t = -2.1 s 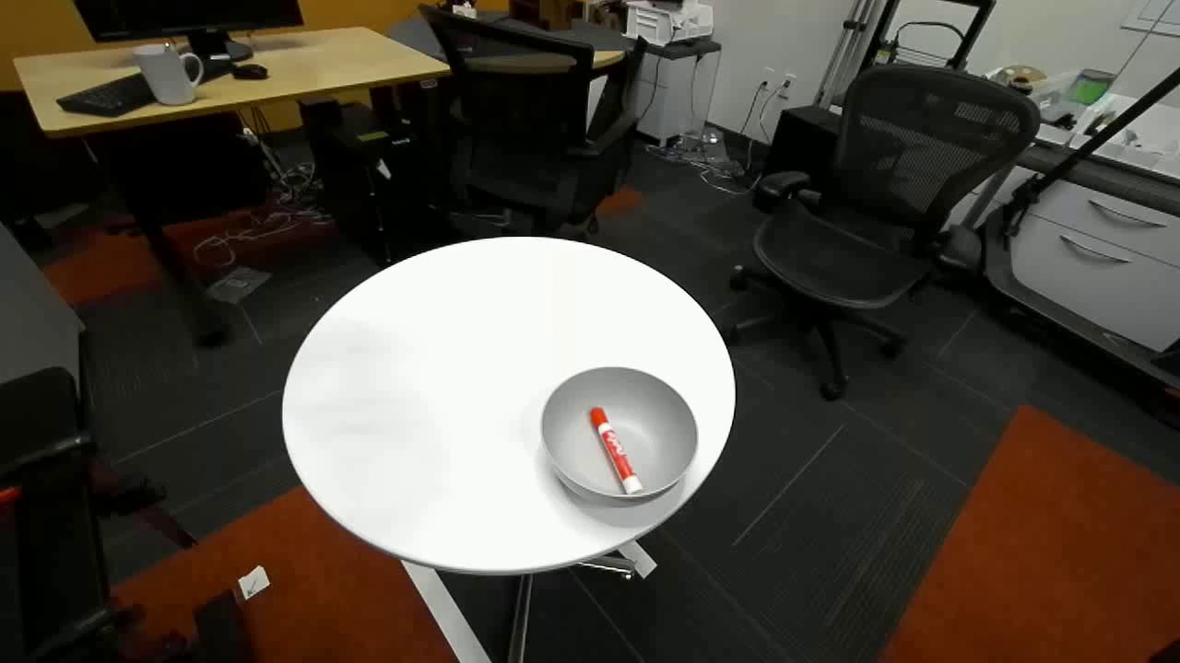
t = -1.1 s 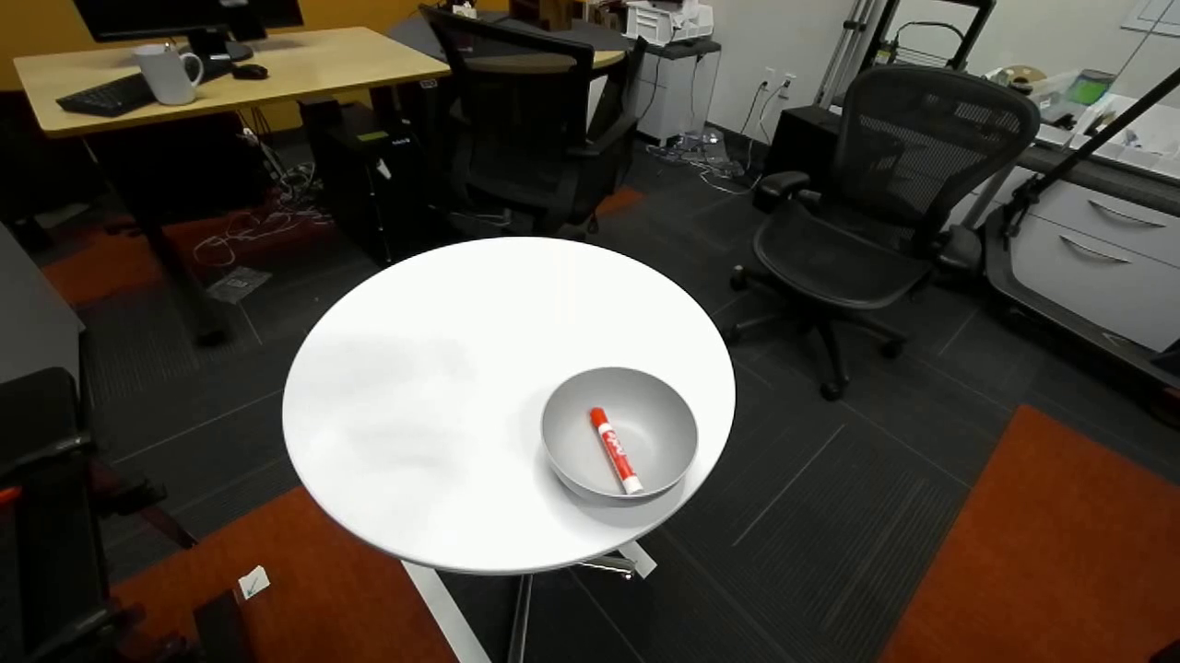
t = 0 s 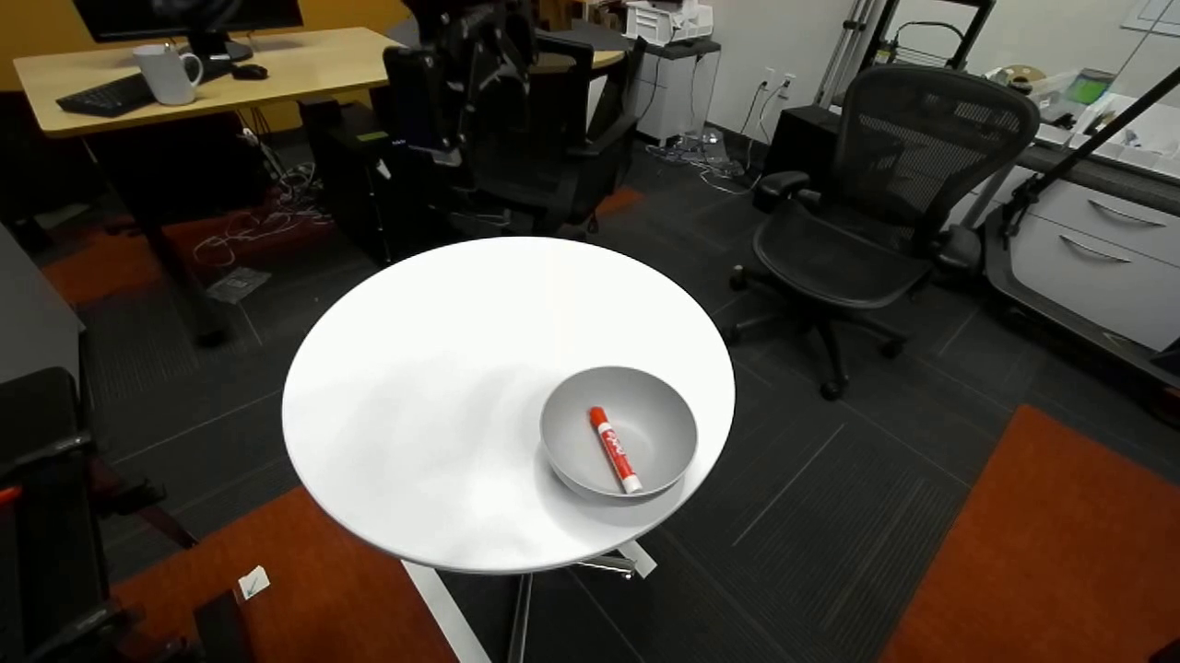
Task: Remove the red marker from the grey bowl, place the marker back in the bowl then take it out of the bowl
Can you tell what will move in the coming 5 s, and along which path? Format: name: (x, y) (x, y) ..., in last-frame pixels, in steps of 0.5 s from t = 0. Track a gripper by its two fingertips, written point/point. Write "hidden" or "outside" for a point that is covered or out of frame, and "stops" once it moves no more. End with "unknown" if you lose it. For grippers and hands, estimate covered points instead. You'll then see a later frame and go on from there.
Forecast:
gripper: (473, 185)/(521, 130) (486, 266)/(561, 220) (491, 267)/(565, 221) (513, 297)/(598, 264) (536, 340)/(621, 327) (550, 392)/(632, 384) (570, 419)/(649, 408) (571, 432)/(647, 422) (576, 440)/(650, 429) (572, 454)/(643, 444) (576, 462)/(627, 454)

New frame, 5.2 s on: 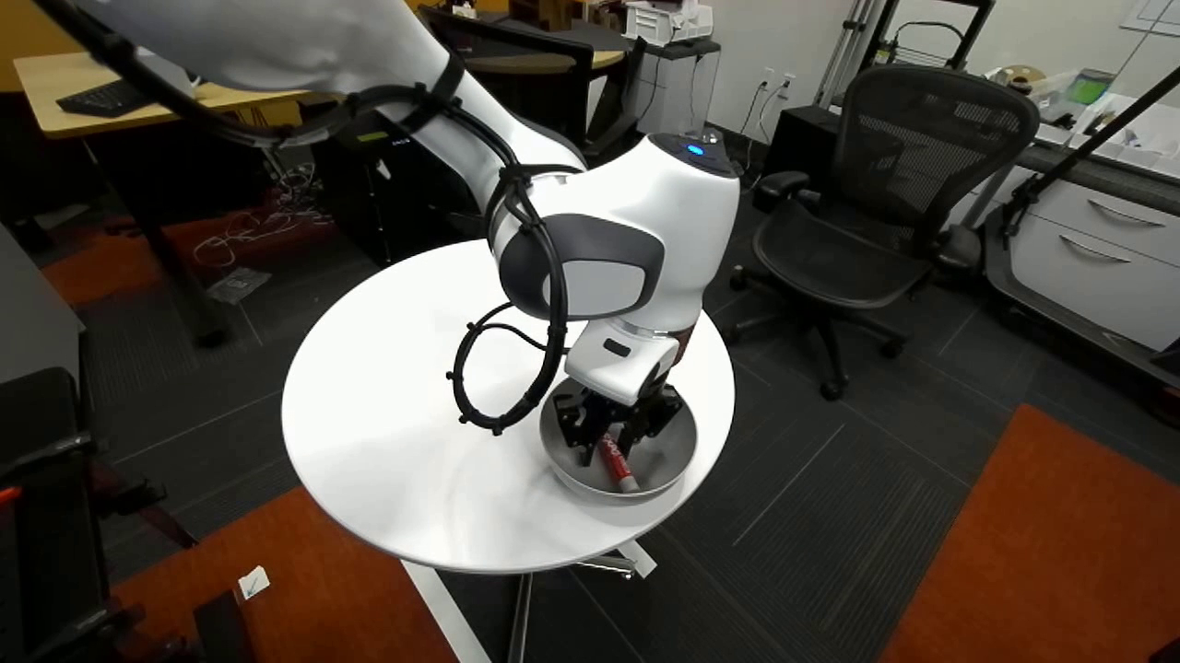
red marker: (616, 449) (612, 414) (608, 378) (587, 337) (503, 291) (454, 309) (465, 344) (482, 351) (489, 363) stops
gripper: (586, 460)/(620, 455) (598, 456)/(613, 454) (618, 412)/(634, 409) (581, 340)/(597, 335) (493, 291)/(506, 286) (447, 322)/(455, 316) (467, 354)/(470, 346) (487, 360)/(488, 351) (494, 364)/(494, 341) (498, 363)/(498, 323) (497, 360)/(501, 319)

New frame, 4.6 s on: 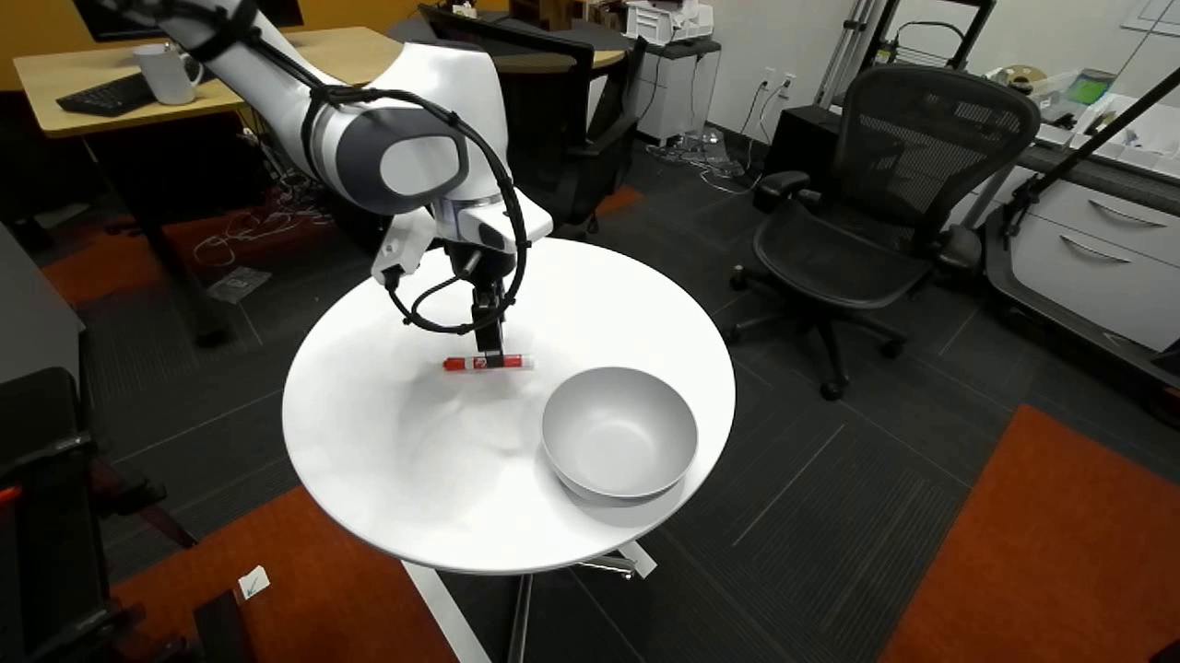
red marker: (489, 363) (489, 363) (489, 363) (491, 362) (493, 361) (502, 359) (540, 347) (578, 335) (606, 343) (616, 373) (616, 403)
gripper: (498, 362)/(498, 322) (497, 360)/(501, 318) (494, 370)/(501, 327) (491, 379)/(498, 337) (497, 371)/(500, 354) (507, 363)/(509, 354) (535, 319)/(540, 310) (591, 307)/(596, 296) (612, 356)/(615, 344) (631, 381)/(628, 369) (632, 399)/(626, 387)

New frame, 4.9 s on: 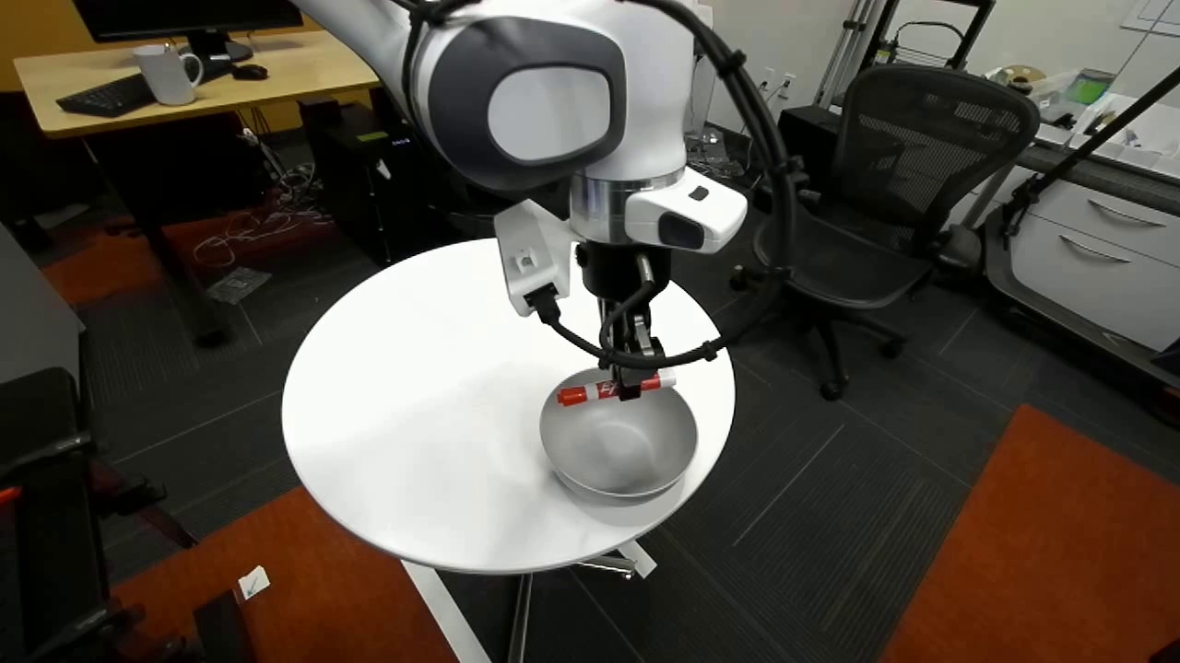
red marker: (618, 389) (613, 444) (612, 449) (612, 451) (612, 450) (612, 447) (612, 445) (612, 445) (612, 444) (611, 408) (610, 373)
gripper: (631, 394)/(625, 383) (640, 413)/(625, 387) (648, 418)/(621, 372) (651, 422)/(619, 369) (649, 432)/(618, 379) (656, 447)/(625, 394) (652, 454)/(635, 424) (647, 451)/(637, 434) (648, 448)/(641, 436) (669, 425)/(662, 413) (659, 375)/(650, 365)

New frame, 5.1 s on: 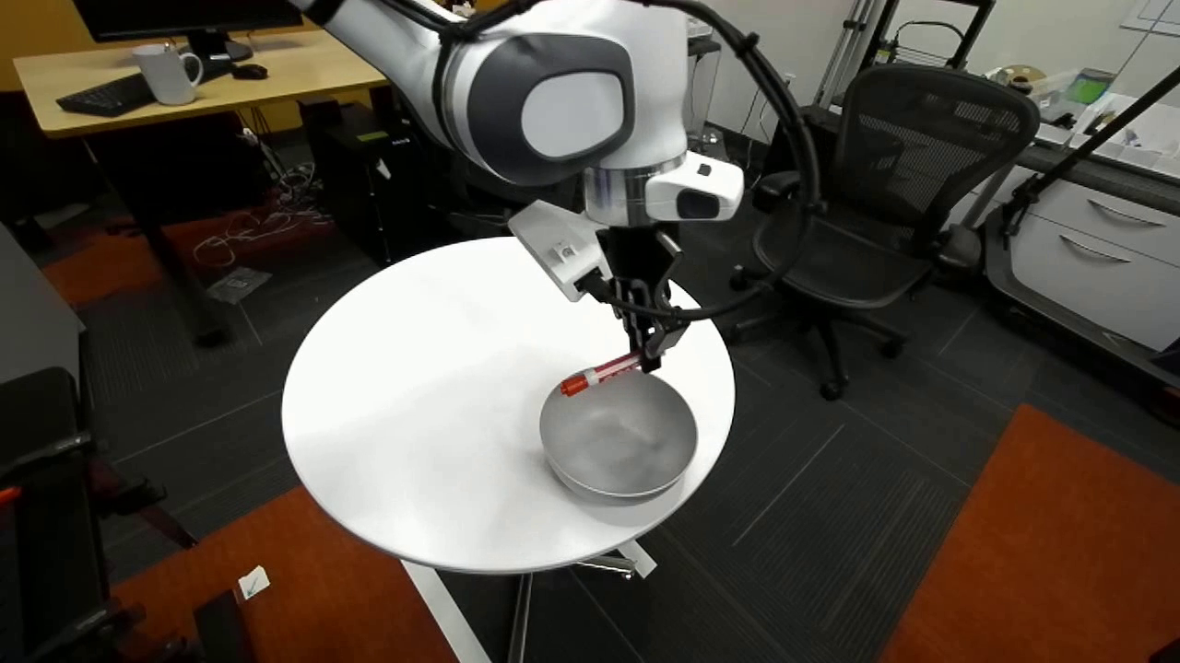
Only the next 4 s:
red marker: (610, 368) (545, 322) (508, 311) (498, 321) (504, 334) (506, 340) stops
gripper: (653, 368)/(643, 358) (582, 310)/(572, 305) (527, 290)/(515, 288) (518, 309)/(505, 308) (521, 322)/(508, 321) (527, 320)/(508, 319) (543, 318)/(492, 314) (550, 310)/(491, 307) (554, 285)/(494, 282)

